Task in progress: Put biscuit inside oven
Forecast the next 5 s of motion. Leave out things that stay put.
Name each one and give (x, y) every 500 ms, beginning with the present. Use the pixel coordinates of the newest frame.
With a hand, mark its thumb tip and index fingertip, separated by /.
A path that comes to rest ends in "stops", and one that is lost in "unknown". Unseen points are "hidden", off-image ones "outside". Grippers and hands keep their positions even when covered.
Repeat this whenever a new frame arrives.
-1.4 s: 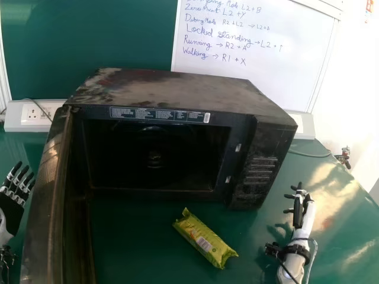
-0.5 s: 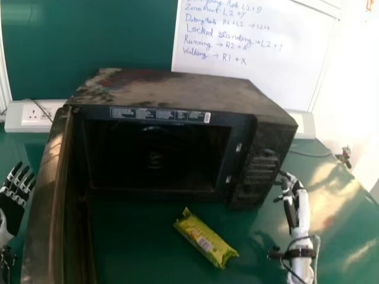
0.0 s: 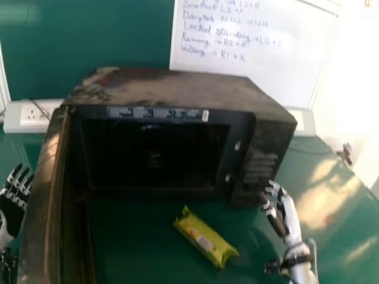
right robot hand: (261, 194)/(269, 182) (247, 201)/(258, 184) (233, 208)/(247, 186) (219, 216)/(235, 191) (209, 225)/(225, 202) (203, 237)/(220, 213) (200, 243)/(218, 217) (200, 246)/(220, 221) (198, 246)/(219, 219) (189, 252)/(211, 222) (185, 256)/(209, 223)

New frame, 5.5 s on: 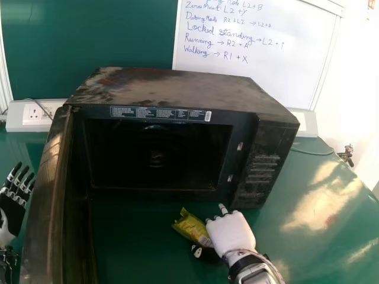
green biscuit packet: (205, 238) (204, 237) (204, 232) (202, 221) (198, 210) (190, 201) (180, 192) (175, 189) (172, 183) (169, 177) (163, 166)
right robot hand: (191, 247)/(207, 224) (188, 243)/(206, 222) (187, 232)/(206, 217) (186, 218)/(205, 205) (182, 206)/(201, 192) (175, 196)/(194, 182) (165, 186)/(184, 174) (159, 186)/(178, 172) (159, 180)/(175, 165) (156, 175)/(173, 160) (153, 164)/(168, 150)

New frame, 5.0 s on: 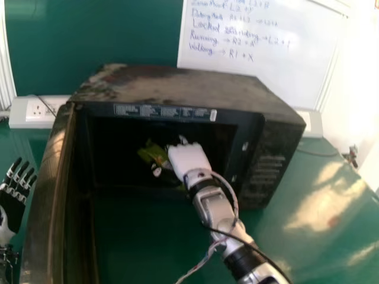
right robot hand: (153, 164)/(168, 150) (155, 157)/(168, 146) (157, 153)/(168, 145) (158, 153)/(170, 144) (159, 154)/(170, 145) (160, 154)/(170, 145) (160, 154)/(171, 146) (160, 154)/(171, 146) (160, 154)/(171, 146) (160, 154)/(171, 146) (156, 157)/(172, 140)

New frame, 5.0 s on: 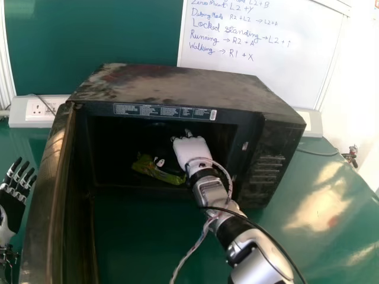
green biscuit packet: (158, 170) (159, 170) (159, 170) (160, 170) (160, 170) (158, 169) (154, 167) (150, 161) (152, 161) stops
right robot hand: (156, 157)/(172, 140) (157, 160)/(172, 142) (170, 162)/(180, 147) (182, 167)/(190, 152) (182, 178)/(191, 162) (169, 187)/(174, 177) (152, 192)/(158, 180) (146, 184)/(155, 170) (152, 181)/(163, 162) (172, 191)/(179, 168) (205, 192)/(205, 167)

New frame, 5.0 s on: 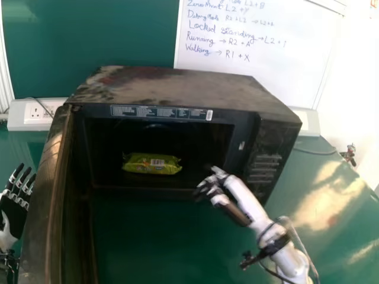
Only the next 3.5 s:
black microwave oven door: (59, 207) (59, 207) (59, 207) (66, 207) (73, 207) (93, 198) (121, 182) (150, 167)
left robot hand: (0, 192)/(23, 164) (0, 192)/(23, 163) (0, 187)/(14, 160) (1, 184)/(30, 159) (2, 182)/(46, 159) (12, 179)/(60, 158) (26, 176)/(74, 158) (40, 173)/(88, 158)
right robot hand: (205, 192)/(205, 167) (256, 182)/(246, 172) (297, 191)/(297, 176) (299, 192)/(299, 180) stops

